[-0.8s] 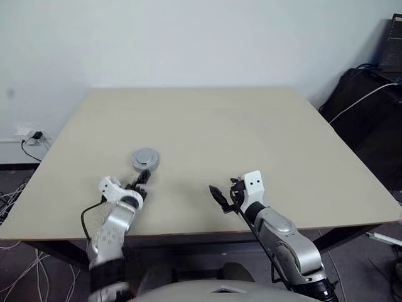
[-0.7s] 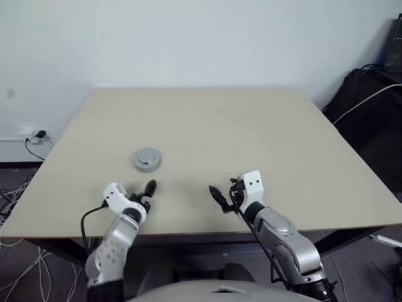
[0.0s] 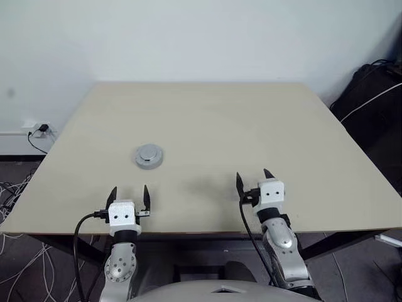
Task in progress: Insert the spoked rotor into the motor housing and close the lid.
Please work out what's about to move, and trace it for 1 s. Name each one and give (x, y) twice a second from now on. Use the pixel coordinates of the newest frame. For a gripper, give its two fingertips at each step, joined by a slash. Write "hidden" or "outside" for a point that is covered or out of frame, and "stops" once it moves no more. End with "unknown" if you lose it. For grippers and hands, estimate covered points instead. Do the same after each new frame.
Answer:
left gripper: (116, 186)/(145, 184) (120, 182)/(149, 182) (123, 178)/(151, 178)

